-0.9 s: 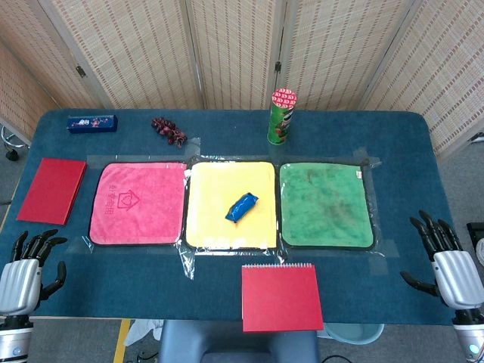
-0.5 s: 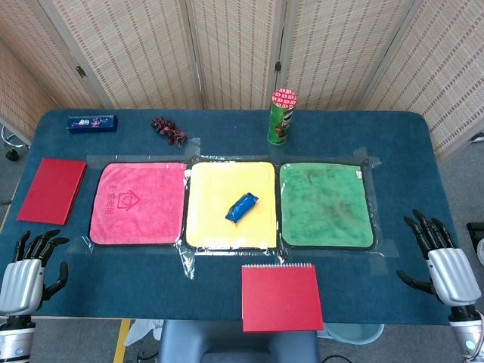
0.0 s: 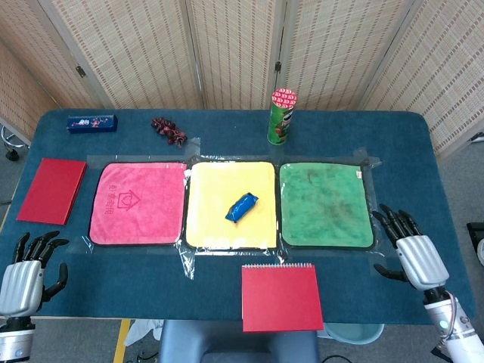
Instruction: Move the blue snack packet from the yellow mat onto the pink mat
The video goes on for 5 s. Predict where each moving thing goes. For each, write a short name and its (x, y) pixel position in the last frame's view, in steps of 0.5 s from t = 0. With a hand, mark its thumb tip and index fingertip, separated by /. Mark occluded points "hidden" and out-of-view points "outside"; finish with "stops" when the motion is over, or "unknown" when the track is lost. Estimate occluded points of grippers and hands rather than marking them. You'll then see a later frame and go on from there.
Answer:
blue snack packet: (242, 207) (242, 207) (242, 207) (242, 207) (242, 207) (238, 208) (222, 213) (215, 218) stops
left robot hand: (64, 264)/(68, 241) (61, 266)/(65, 243) (57, 268)/(62, 245) (51, 270)/(55, 247) (46, 271)/(51, 248) (43, 272)/(47, 250) (38, 274)/(42, 252) (40, 270)/(44, 247) (69, 250)/(77, 227) (131, 229)/(149, 211) (202, 235)/(220, 222)
right robot hand: (374, 265)/(372, 212) (344, 234)/(329, 186) (314, 209)/(290, 167) (286, 201)/(258, 165) (264, 203)/(236, 171) (246, 206)/(220, 175) (228, 209)/(202, 180) (224, 208)/(196, 178) (272, 205)/(243, 168) (348, 221)/(329, 175) (381, 240)/(368, 191)

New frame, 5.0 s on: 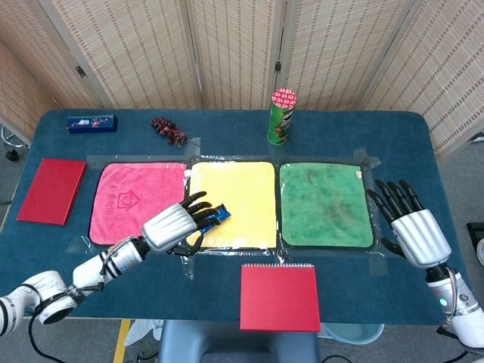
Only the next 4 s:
blue snack packet: (214, 219) hidden hidden hidden hidden (154, 213) stops
left robot hand: (202, 235)/(220, 222) (224, 239)/(240, 227) (227, 237)/(239, 226) (221, 234)/(229, 224) (202, 228)/(207, 218) (163, 213)/(167, 202) (166, 210)/(172, 200) (130, 202)/(142, 183) (67, 216)/(75, 191)
right robot hand: (381, 240)/(368, 191) (385, 244)/(373, 194) (386, 245)/(375, 196) (386, 245)/(376, 195) (386, 244)/(377, 195) (384, 242)/(376, 193) (385, 242)/(378, 193) (397, 251)/(391, 198) (404, 260)/(401, 204)

